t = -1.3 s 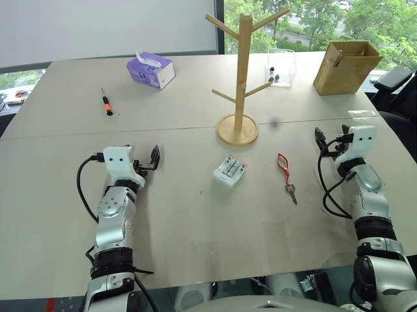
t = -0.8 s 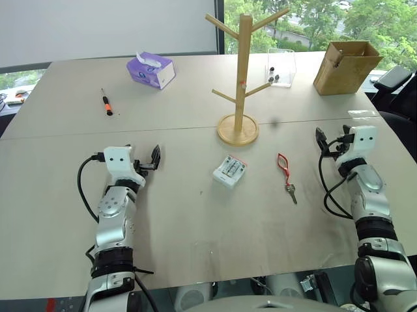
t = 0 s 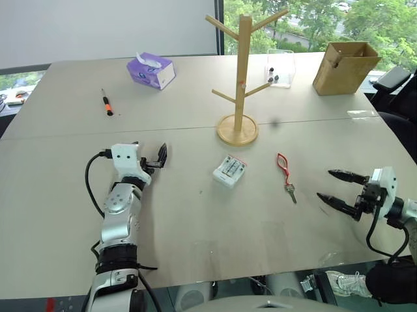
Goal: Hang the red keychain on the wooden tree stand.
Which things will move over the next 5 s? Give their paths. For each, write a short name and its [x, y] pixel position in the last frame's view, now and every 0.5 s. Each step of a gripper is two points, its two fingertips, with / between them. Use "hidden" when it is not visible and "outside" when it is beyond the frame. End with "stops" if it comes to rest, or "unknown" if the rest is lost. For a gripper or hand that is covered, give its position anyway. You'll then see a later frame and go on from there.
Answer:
white battery charger: [230, 172] [231, 171] [233, 171] [233, 171] [233, 171] [216, 154] [198, 138] [126, 137] [100, 143] stops
left gripper: [137, 142]/[165, 143] [182, 153]/[208, 164] [212, 160]/[235, 178] [220, 161]/[241, 181] [220, 164]/[241, 183] [204, 152]/[225, 164] [188, 139]/[209, 145] [118, 141]/[139, 139] [91, 140]/[118, 137] [141, 155]/[168, 167] [194, 189]/[215, 218]
right gripper: [317, 193]/[328, 171] [317, 200]/[326, 175] [315, 200]/[326, 175] [314, 207]/[323, 179] [313, 218]/[319, 185] [312, 213]/[318, 181] [310, 208]/[317, 177] [305, 202]/[313, 171] [303, 197]/[312, 168] [305, 177]/[321, 157] [301, 162]/[323, 151]

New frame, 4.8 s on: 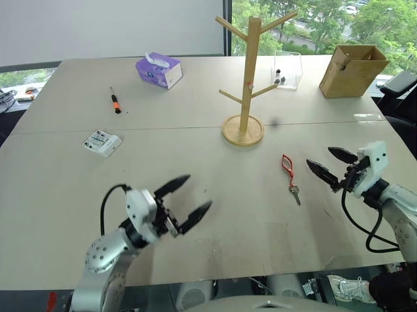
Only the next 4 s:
red keychain with key: [291, 179] [291, 179] [291, 179] [291, 179] [276, 142] [261, 105] [256, 96] [257, 98] [256, 99]
left gripper: [190, 175]/[212, 201] [195, 193]/[215, 224] [197, 198]/[216, 230] [195, 197]/[215, 228] [191, 166]/[217, 189] [187, 136]/[219, 151] [188, 113]/[221, 124] [194, 98]/[228, 110] [197, 92]/[231, 104]
right gripper: [306, 159]/[328, 148] [288, 168]/[310, 157] [271, 177]/[292, 165] [279, 176]/[287, 169] [269, 140]/[274, 134] [258, 104]/[261, 98] [253, 96]/[256, 90] stops

